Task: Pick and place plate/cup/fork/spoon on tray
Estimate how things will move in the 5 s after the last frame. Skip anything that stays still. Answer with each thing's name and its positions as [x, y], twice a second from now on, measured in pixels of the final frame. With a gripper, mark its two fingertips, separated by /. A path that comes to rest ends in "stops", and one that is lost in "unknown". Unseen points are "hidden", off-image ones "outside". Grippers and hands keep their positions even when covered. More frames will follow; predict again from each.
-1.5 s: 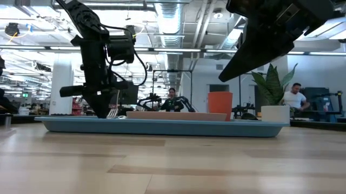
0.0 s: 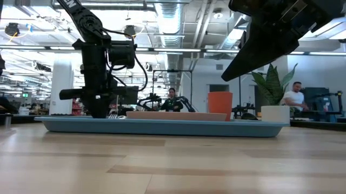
robot's left gripper: [99, 124]/[102, 124] [100, 124]/[107, 123] [102, 122]/[109, 121] [95, 113]/[100, 112] [110, 110]/[110, 110] [120, 108]/[120, 108] [126, 113]/[126, 113] [126, 117]/[126, 117] [124, 115]/[124, 115] [113, 83]/[113, 83] [77, 98]/[77, 98]
robot's right gripper: [225, 78]/[225, 78] [226, 79]/[225, 79] [226, 79]/[225, 79] [230, 84]/[229, 84] [229, 83]/[229, 83] [229, 83]/[229, 83] [229, 83]/[228, 83] [229, 83]/[228, 83] [229, 83]/[228, 83] [258, 101]/[258, 101] [260, 115]/[260, 115]

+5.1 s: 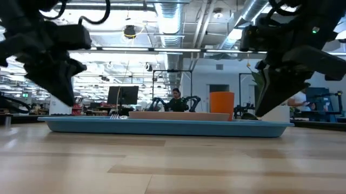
blue tray: [165, 127] [166, 127] [168, 128] [176, 129] stops
pale pink plate: [179, 117] [180, 117] [183, 117] [188, 117] stops
orange cup: [222, 107] [222, 107] [225, 107] [232, 107] stops
robot's left gripper: [74, 105]/[74, 105] [56, 119]/[56, 119] [48, 119]/[48, 119] [49, 116]/[49, 116] [49, 122]/[49, 122] [39, 119]/[39, 119] [37, 106]/[37, 106] [93, 39]/[93, 39] [122, 40]/[122, 40] [106, 39]/[106, 39] [83, 35]/[83, 35]
robot's right gripper: [260, 116]/[259, 116] [277, 132]/[277, 132] [291, 135]/[291, 135] [304, 138]/[304, 138] [303, 138]/[303, 138] [306, 138]/[306, 138] [305, 134]/[304, 134] [254, 70]/[254, 70] [226, 42]/[226, 42] [243, 49]/[243, 49] [259, 45]/[259, 45]

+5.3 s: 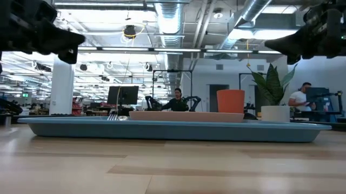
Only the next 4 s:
robot's left gripper: [83, 39]/[83, 39] [93, 47]/[93, 47] [96, 54]/[96, 54] stops
robot's right gripper: [265, 43]/[265, 43] [262, 63]/[262, 63] [262, 69]/[262, 70] stops

